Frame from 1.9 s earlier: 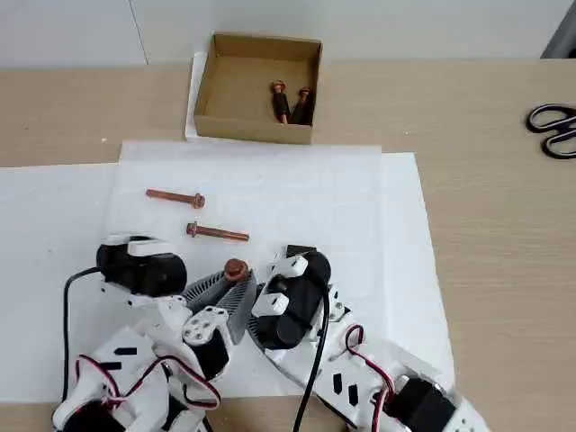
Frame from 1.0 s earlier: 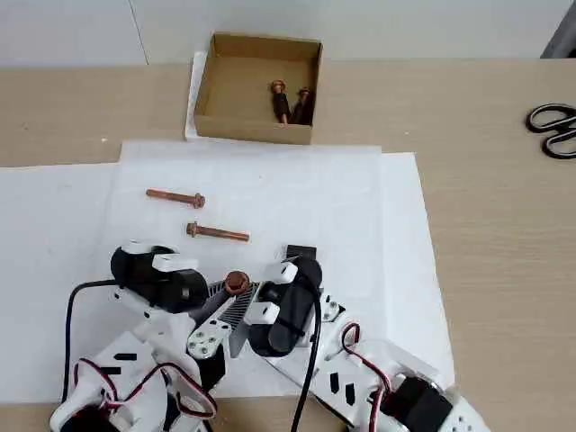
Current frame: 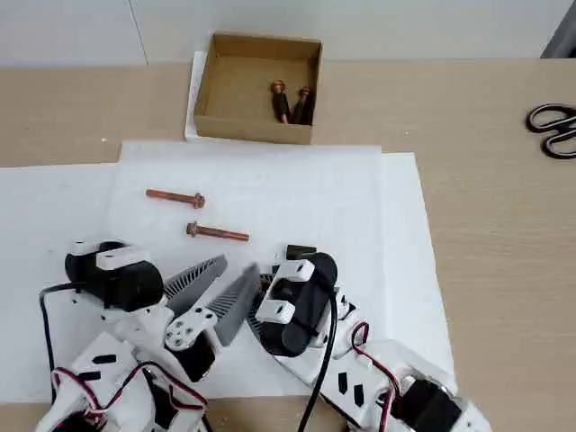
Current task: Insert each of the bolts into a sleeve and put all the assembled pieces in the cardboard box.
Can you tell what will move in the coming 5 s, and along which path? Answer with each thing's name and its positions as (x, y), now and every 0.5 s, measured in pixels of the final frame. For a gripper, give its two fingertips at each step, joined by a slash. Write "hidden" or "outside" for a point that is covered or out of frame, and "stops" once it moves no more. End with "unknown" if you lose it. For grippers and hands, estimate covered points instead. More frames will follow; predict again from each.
copper bolt: hidden (309, 249) (327, 201) (320, 113) (293, 51) hidden (261, 80) (258, 88) (256, 95) stops
black sleeve: hidden (310, 255) (327, 205) (320, 116) (293, 55) hidden hidden hidden (261, 113) stops
left gripper: (223, 256)/(256, 264) (146, 220)/(161, 223) (105, 207)/(112, 206) (93, 220)/(100, 219) (102, 236)/(108, 235) (103, 243)/(109, 241) (103, 245)/(109, 243) (103, 245)/(109, 243) (103, 245)/(109, 243) (101, 244)/(108, 242) (98, 243)/(104, 241)
right gripper: (248, 287)/(264, 274) (282, 259)/(300, 251) (311, 201)/(334, 197) (304, 116)/(329, 113) (279, 50)/(303, 50) (252, 51)/(274, 51) (246, 55)/(281, 53) (253, 38)/(280, 36) (265, 49)/(282, 47) (283, 109)/(297, 106) (287, 168)/(300, 161)

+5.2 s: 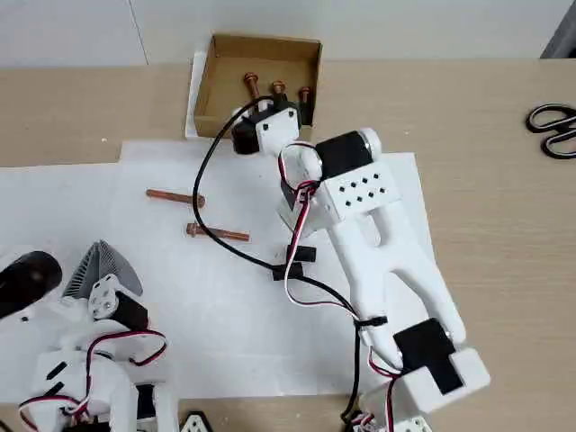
black sleeve: (287, 271) (287, 271) (287, 271) (287, 271) (288, 286) (288, 301) stops
left gripper: (95, 242)/(102, 240) (95, 242)/(102, 240) (95, 242)/(102, 240) (95, 242)/(102, 240) (95, 242)/(102, 240) (95, 241)/(102, 239) (95, 241)/(102, 239) (98, 245)/(104, 243) (104, 207)/(111, 205) (110, 169)/(117, 167) (121, 181)/(130, 178)
right gripper: (285, 191)/(298, 183) (290, 220)/(301, 203) (287, 237)/(299, 216) (284, 254)/(297, 229) (288, 259)/(298, 235) (291, 264)/(299, 242) (291, 263)/(299, 243) (284, 225)/(294, 209) (347, 247)/(361, 235) (409, 268)/(428, 261) (426, 271)/(444, 266)

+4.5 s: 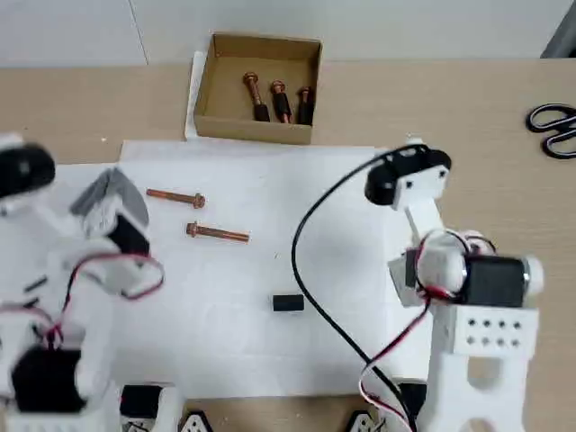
copper bolt: (216, 233) (216, 233) (216, 233) (216, 233) (216, 233) (216, 233) (216, 233) (216, 233) (216, 240) (215, 247) (215, 250)
left gripper: (110, 169)/(117, 167) (121, 181)/(130, 178) (133, 193)/(143, 188) (141, 198)/(153, 191) (148, 198)/(163, 187) (170, 213)/(186, 199) (187, 228)/(204, 211) (186, 241)/(203, 225) (193, 247)/(204, 236) (191, 252)/(203, 242) (190, 254)/(201, 245)
right gripper: (409, 268)/(428, 261) (426, 271)/(444, 266) (443, 274)/(461, 271) (453, 277)/(472, 274) stops

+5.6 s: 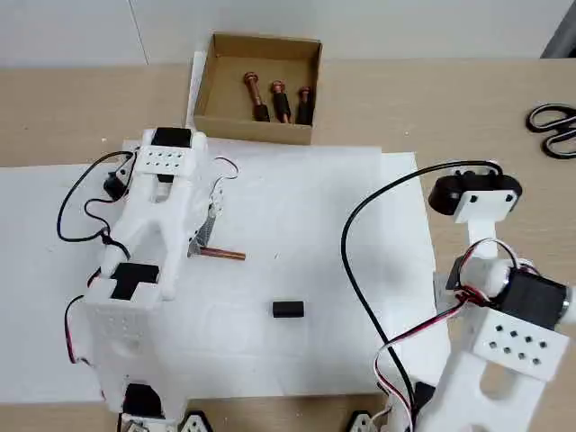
copper bolt: (214, 252) (214, 252) (214, 251) (214, 251) (214, 251) (202, 257) (202, 258) (208, 235) (206, 249) (209, 244) (207, 237)
black sleeve: (288, 309) (288, 309) (288, 309) (288, 309) (288, 309) (275, 323) (275, 323) (275, 323) (278, 318) (280, 312) (274, 308)
white paper sheet: (245, 241) (245, 241) (245, 241) (245, 241) (245, 241) (223, 257) (223, 257) (223, 257) (225, 254) (230, 247) (228, 243)
left gripper: (189, 257)/(200, 247) (196, 260)/(216, 242) (203, 262)/(231, 237) (204, 263)/(235, 235) (200, 263)/(229, 235) (193, 263)/(203, 254) (193, 263)/(203, 255) (198, 239)/(209, 231) (197, 256)/(213, 245) (195, 255)/(219, 240) (191, 247)/(216, 229)

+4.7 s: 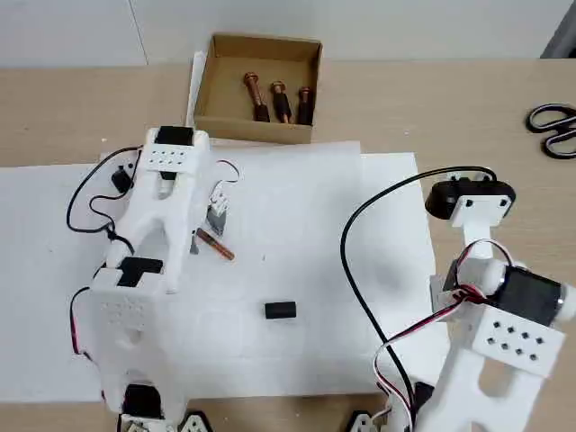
copper bolt: (211, 241) (205, 234) (201, 238) (197, 242) (193, 243) (190, 244) (191, 240) (197, 229) (204, 219) (182, 243) (161, 244)
black sleeve: (280, 310) (269, 307) (267, 307) (266, 307) (264, 307) stops
white paper sheet: (231, 245) (226, 241) (225, 240) (224, 240) (222, 240) stops
left gripper: (195, 255)/(221, 237) (188, 242)/(212, 224) (185, 240)/(201, 229) (183, 242)/(193, 235) (180, 243)/(191, 237) (177, 244)/(188, 238) (178, 238)/(190, 232) (184, 222)/(200, 217) (189, 206)/(210, 201) (166, 228)/(189, 223) (143, 235)/(165, 228)
right gripper: (449, 281)/(468, 278) (449, 281)/(468, 278) (449, 281)/(468, 278) (449, 281)/(468, 278) (449, 281)/(468, 278) (449, 281)/(468, 278) (433, 281)/(452, 277) (394, 282)/(412, 275) (355, 283)/(372, 273) (336, 283)/(352, 271) (315, 281)/(331, 269)

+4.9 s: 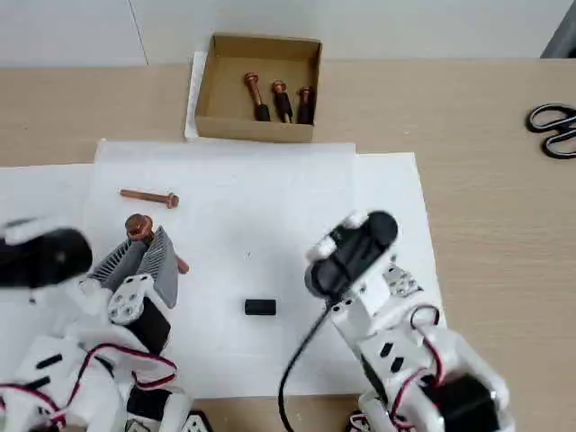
copper bolt: (157, 243) (176, 247) (203, 250) (226, 256) (237, 272) (248, 276) (250, 278) (254, 287) (262, 280) (298, 244) (314, 179)
black sleeve: hidden (289, 281) (271, 286) (257, 291) (258, 291) (261, 291) hidden hidden (265, 285) (300, 251) (314, 188)
left gripper: (139, 234)/(161, 226) (161, 241)/(183, 235) (186, 241)/(208, 236) (208, 244)/(230, 240) (221, 259)/(242, 257) (236, 266)/(258, 266) (238, 264)/(264, 269) (234, 255)/(269, 267) (210, 234)/(222, 238) (156, 235)/(164, 235) (123, 235)/(130, 233)
right gripper: (324, 280)/(340, 268) (279, 285)/(295, 273) (259, 290)/(276, 275) (244, 293)/(260, 276) (244, 291)/(258, 274) (248, 288)/(262, 272) (248, 287)/(262, 272) (246, 289)/(261, 272) (247, 282)/(267, 265) (283, 250)/(303, 239) (298, 190)/(320, 183)

